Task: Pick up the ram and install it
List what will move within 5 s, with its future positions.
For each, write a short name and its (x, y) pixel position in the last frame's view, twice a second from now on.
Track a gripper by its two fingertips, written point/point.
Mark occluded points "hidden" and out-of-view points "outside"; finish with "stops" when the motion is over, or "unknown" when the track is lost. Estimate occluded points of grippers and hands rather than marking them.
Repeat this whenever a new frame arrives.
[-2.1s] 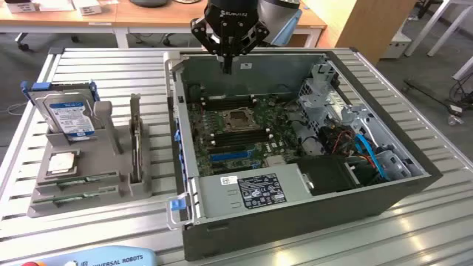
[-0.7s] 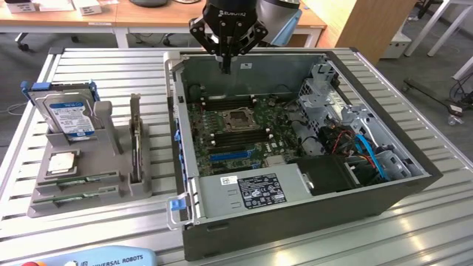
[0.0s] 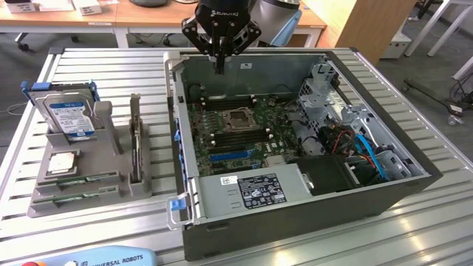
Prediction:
gripper: (219, 72)/(219, 72) (214, 72)/(214, 72) (210, 73)/(210, 73) (207, 73)/(207, 73) (205, 73)/(204, 73) (202, 73)/(202, 73) (199, 73)/(199, 73) (194, 73)/(193, 73) (188, 73)/(188, 73) (183, 73)/(183, 73) (178, 73)/(178, 73)

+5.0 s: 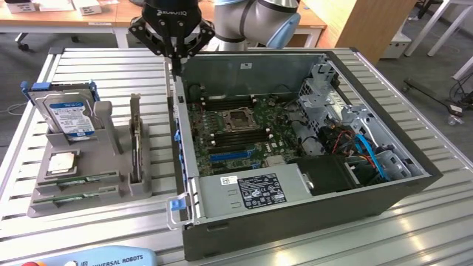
gripper: (178, 73)/(178, 73) (173, 73)/(173, 73) (169, 73)/(169, 73) (163, 73)/(163, 73) (157, 73)/(157, 73) (151, 73)/(150, 73) (145, 73)/(145, 73) (139, 73)/(139, 73) (134, 72)/(134, 72) (128, 72)/(128, 72) (122, 72)/(122, 72)

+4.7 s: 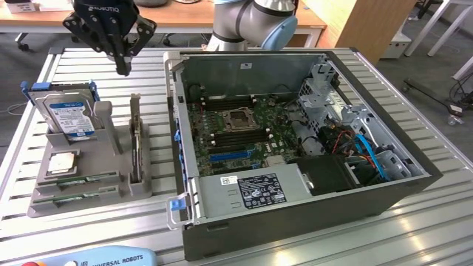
gripper: (126, 72)/(126, 72) (119, 72)/(119, 72) (113, 72)/(113, 72) (106, 72)/(106, 72) (99, 72)/(99, 72) (97, 73)/(96, 73) stops

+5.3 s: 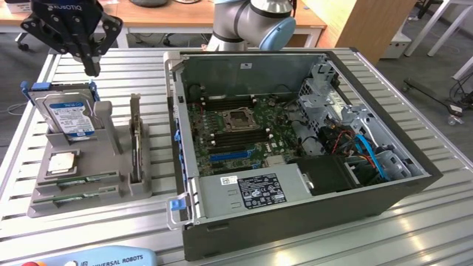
gripper: (95, 73)/(95, 73) (95, 73)/(95, 73) (94, 73)/(94, 73) (90, 73)/(90, 73) (86, 73)/(86, 73) (84, 74)/(83, 74) (82, 77)/(82, 77) (81, 79)/(80, 79) (79, 81)/(79, 81) stops

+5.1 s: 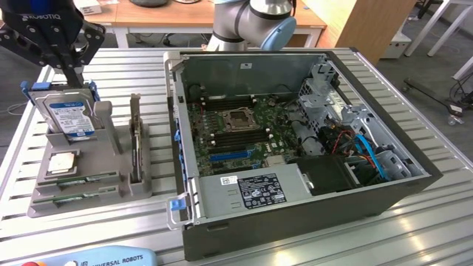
gripper: (78, 84)/(78, 84) (76, 88)/(76, 88) (74, 92)/(73, 92) (72, 93)/(72, 93) (71, 94)/(71, 94) (65, 95)/(65, 95) stops

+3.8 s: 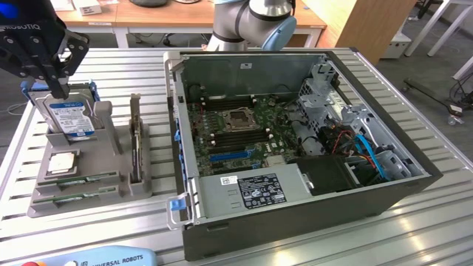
gripper: (64, 95)/(64, 95) (64, 94)/(64, 94) (64, 95)/(64, 95) (64, 95)/(64, 95) (63, 96)/(63, 96) (63, 97)/(63, 97) (62, 99)/(62, 99) (62, 100)/(62, 100) (62, 102)/(62, 102) stops

